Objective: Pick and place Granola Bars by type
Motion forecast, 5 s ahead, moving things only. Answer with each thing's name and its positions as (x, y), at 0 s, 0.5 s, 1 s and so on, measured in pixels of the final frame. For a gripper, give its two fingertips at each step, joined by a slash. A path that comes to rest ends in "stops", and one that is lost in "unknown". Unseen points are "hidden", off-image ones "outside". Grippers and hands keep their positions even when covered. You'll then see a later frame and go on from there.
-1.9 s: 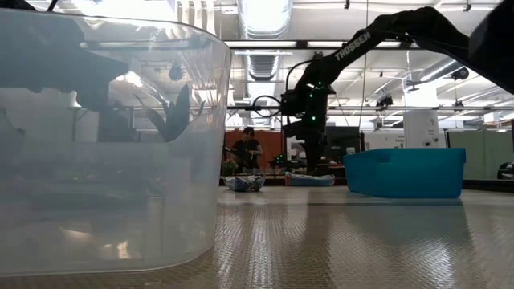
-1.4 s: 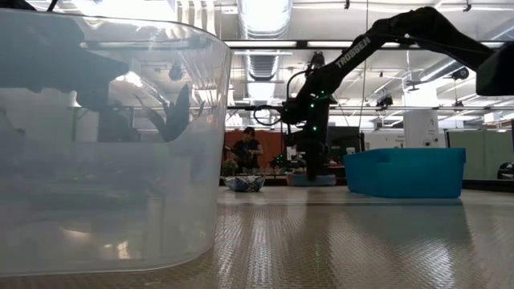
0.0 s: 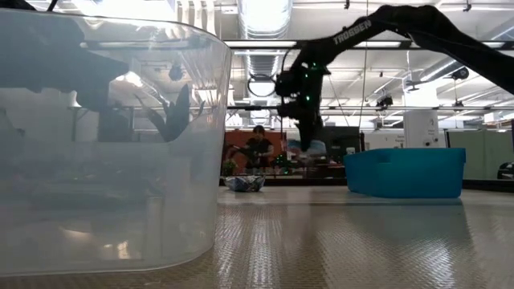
blue and red granola bar: (306, 148) (301, 117) (295, 81) (288, 43) (284, 18) hidden hidden hidden (155, 23) (142, 72) (156, 115)
robot's right gripper: (304, 151)/(304, 151) (301, 117)/(301, 117) (293, 89)/(293, 89) (287, 47)/(287, 47) (269, 3)/(269, 4) outside outside outside (148, 28)/(149, 29) (131, 88)/(132, 88) (153, 129)/(153, 129)

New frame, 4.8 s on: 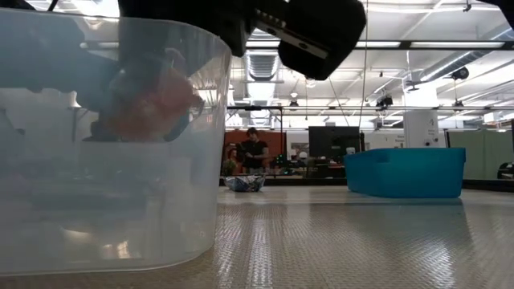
blue and red granola bar: (151, 100) (163, 138) (153, 143) (100, 193) (94, 198) stops
robot's right gripper: (137, 109)/(138, 110) (144, 142)/(145, 143) (132, 148)/(134, 149) (110, 138)/(152, 155) (116, 75)/(154, 95) (153, 36)/(184, 57) (229, 0)/(243, 17) outside (320, 2)/(313, 13) (297, 51)/(299, 57) (277, 83)/(285, 88)

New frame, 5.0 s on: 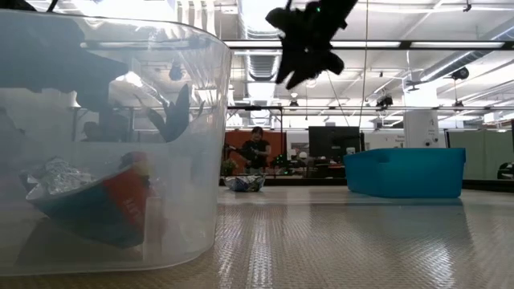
robot's left gripper: (123, 69)/(123, 69) (123, 69)/(123, 69) (123, 69)/(123, 69) (125, 51)/(125, 51) (127, 53)/(127, 53) (130, 47)/(127, 38) (134, 42)/(130, 29) (135, 61)/(136, 53) (130, 86)/(136, 77) (100, 109)/(98, 96) (96, 151)/(86, 143)
robot's right gripper: (277, 83)/(285, 88) (285, 90)/(293, 96) (277, 66)/(283, 73) (277, 65)/(282, 72) (277, 65)/(282, 72) (264, 57)/(269, 64) (250, 41)/(255, 50) (244, 40)/(249, 48) (245, 40)/(249, 49) (250, 34)/(253, 42) (255, 35)/(258, 42)

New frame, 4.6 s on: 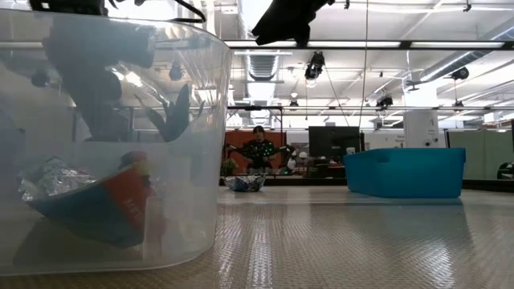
dark wrapped granola bar: hidden hidden hidden hidden (159, 135) (181, 88) (202, 26) (203, 5) (194, 2) hidden hidden
robot's left gripper: (96, 114)/(90, 102) (97, 160)/(87, 154) (86, 198)/(73, 198) (80, 204)/(76, 205) (119, 169)/(118, 169) (173, 96)/(173, 96) (216, 31)/(216, 31) outside outside outside outside
robot's right gripper: (253, 35)/(256, 43) (255, 35)/(258, 42) (256, 31)/(258, 39) (262, 15)/(264, 24) outside/(272, 9) outside outside outside outside outside outside

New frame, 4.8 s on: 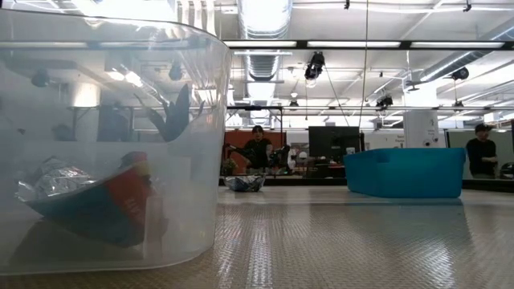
dark wrapped granola bar: hidden hidden hidden hidden (343, 35) (349, 60) (360, 102) (370, 141) hidden hidden hidden
robot's left gripper: outside outside outside outside outside outside outside outside (222, 1)/outside stops
robot's right gripper: outside outside outside outside (324, 20)/(324, 20) (343, 69)/(343, 69) (348, 108)/(348, 108) (362, 144)/(362, 144) (365, 176)/(364, 176) (370, 186)/(367, 186) (358, 170)/(353, 169)

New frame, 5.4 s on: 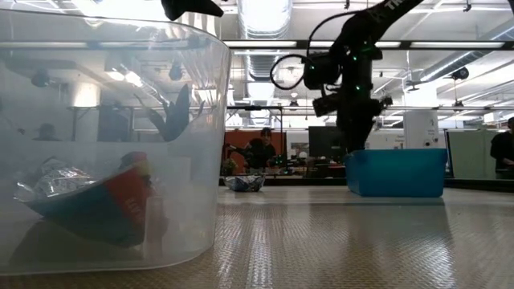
dark wrapped granola bar: (251, 184) (251, 184) (251, 184) (251, 184) (251, 184) (251, 184) (257, 184) (257, 183) (258, 155) (258, 121) (266, 80)
blue and white granola bar: (241, 184) (241, 184) (241, 184) (241, 184) (241, 184) (240, 184) (244, 183) (231, 184) stops
robot's left gripper: (221, 6)/outside (218, 11)/outside (214, 14)/(220, 2) (191, 27)/(196, 15) (169, 50)/(174, 38) (161, 58)/(166, 46) (159, 54)/(164, 42) stops
robot's right gripper: (354, 160)/(351, 160) (314, 118)/(321, 121) (281, 102)/(294, 109) (266, 124)/(280, 130) (243, 152)/(258, 157) (242, 170)/(258, 174) (249, 182)/(265, 185) (260, 186)/(265, 186) (261, 186)/(263, 186) (268, 149)/(269, 149) (270, 77)/(270, 77)

